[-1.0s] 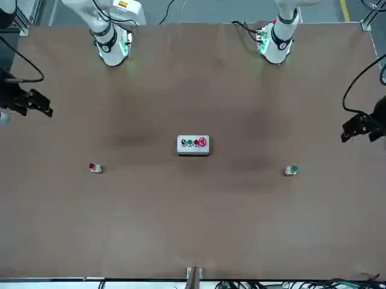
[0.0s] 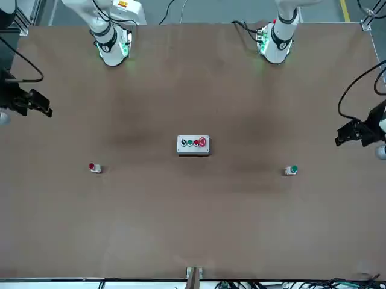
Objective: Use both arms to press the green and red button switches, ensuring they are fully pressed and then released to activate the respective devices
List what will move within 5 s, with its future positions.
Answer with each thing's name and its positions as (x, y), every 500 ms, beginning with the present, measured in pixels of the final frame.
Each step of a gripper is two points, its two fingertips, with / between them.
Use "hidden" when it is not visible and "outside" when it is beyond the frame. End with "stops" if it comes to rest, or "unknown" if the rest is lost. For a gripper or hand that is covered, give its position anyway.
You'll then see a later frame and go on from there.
left gripper: (51, 116)/(52, 111) (49, 125)/(50, 120) (63, 144)/(65, 139) (78, 163)/(80, 158) (84, 163)/(86, 158) (84, 163)/(86, 158) (89, 166)/(90, 161) (92, 167)/(93, 163) stops
right gripper: (337, 146)/(336, 140) (328, 159)/(326, 153) (322, 165)/(321, 160) (315, 163)/(314, 158) (309, 163)/(308, 158) (300, 166)/(299, 161) (297, 167)/(295, 163) (295, 167)/(293, 163) (294, 169)/(293, 165) stops

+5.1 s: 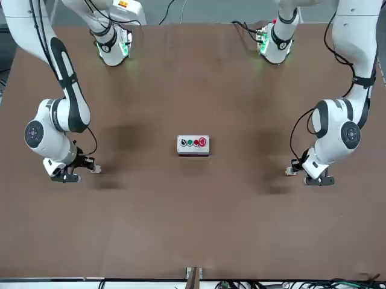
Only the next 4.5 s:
left gripper: (93, 169)/(94, 165) (93, 169)/(94, 165) (93, 168)/(94, 164) (93, 167)/(94, 163) (93, 165)/(93, 162) (90, 165)/(91, 161) (86, 167)/(88, 163) (83, 169)/(84, 164) (75, 159)/(76, 153) (65, 135)/(67, 129)
right gripper: (294, 171)/(293, 167) (294, 172)/(293, 167) (294, 171)/(293, 166) (296, 169)/(295, 165) (301, 168)/(300, 163) (312, 166)/(311, 161) (325, 162)/(323, 156) (335, 150)/(334, 144) (339, 137)/(338, 130) (340, 132)/(339, 125)

